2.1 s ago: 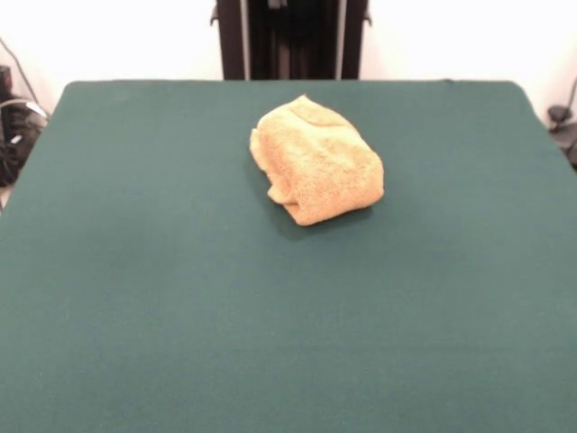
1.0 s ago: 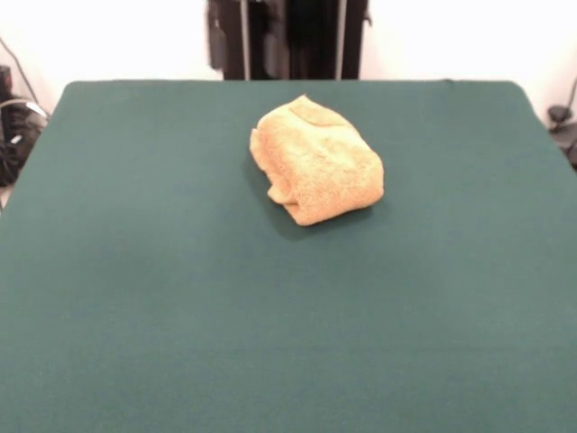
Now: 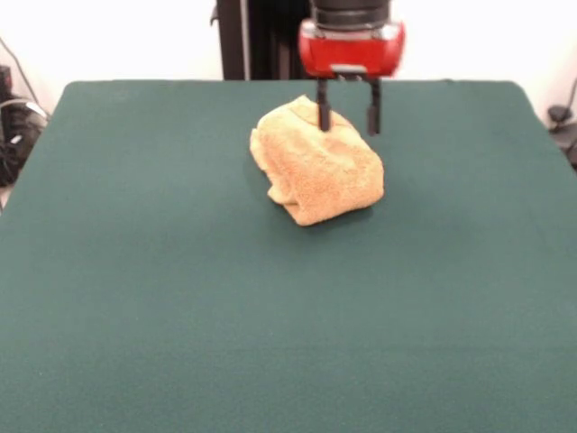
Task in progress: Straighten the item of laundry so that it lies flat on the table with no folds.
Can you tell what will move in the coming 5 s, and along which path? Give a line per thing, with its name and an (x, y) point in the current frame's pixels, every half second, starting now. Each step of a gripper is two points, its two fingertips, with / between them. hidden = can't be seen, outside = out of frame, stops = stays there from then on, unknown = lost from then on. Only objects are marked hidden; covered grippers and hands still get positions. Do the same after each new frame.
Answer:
gripper: (380, 151)/(344, 149) (285, 78)/(253, 72) (258, 2)/outside outside (369, 16)/(332, 16) (419, 87)/(385, 89) (391, 101)/(360, 102) (320, 63)/(290, 59) (340, 85)/(309, 82) (353, 109)/(324, 106) (305, 105)/(278, 101)

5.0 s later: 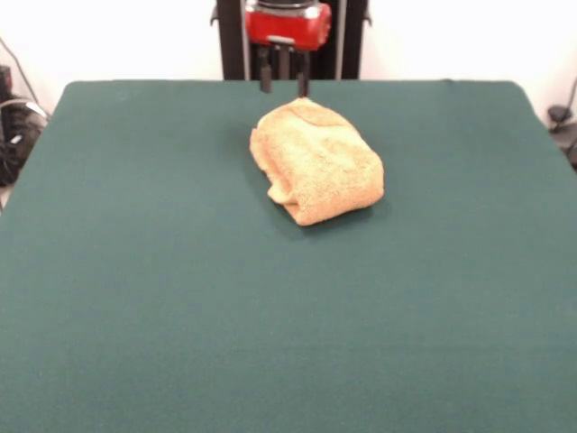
gripper: (305, 105)/(278, 101) (295, 103)/(269, 99) (313, 109)/(288, 104) (321, 119)/(297, 115) (320, 122)/(296, 118) (308, 114)/(283, 109) (299, 86)/(274, 79) (311, 85)/(285, 79) (313, 82)/(286, 75) (309, 98)/(282, 91) (319, 135)/(294, 129)

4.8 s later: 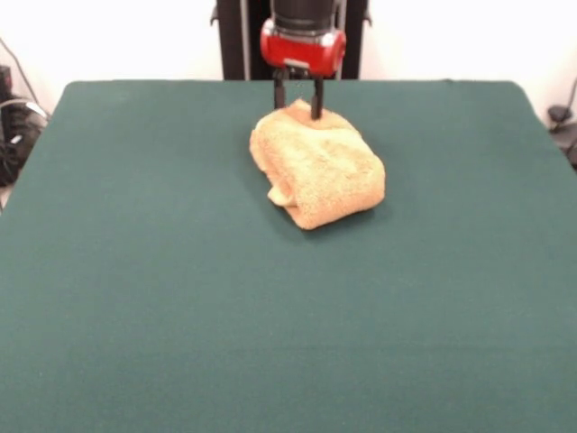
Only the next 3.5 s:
orange towel: (317, 165) (318, 171) (318, 171) (319, 168) (322, 167) (322, 171) (321, 184) (337, 195)
gripper: (314, 122)/(288, 116) (321, 142)/(300, 137) (311, 140)/(310, 140) (305, 134)/(304, 134) (294, 107)/(294, 107) (281, 112)/(281, 112) (312, 139)/(312, 139) (481, 196)/(480, 196)

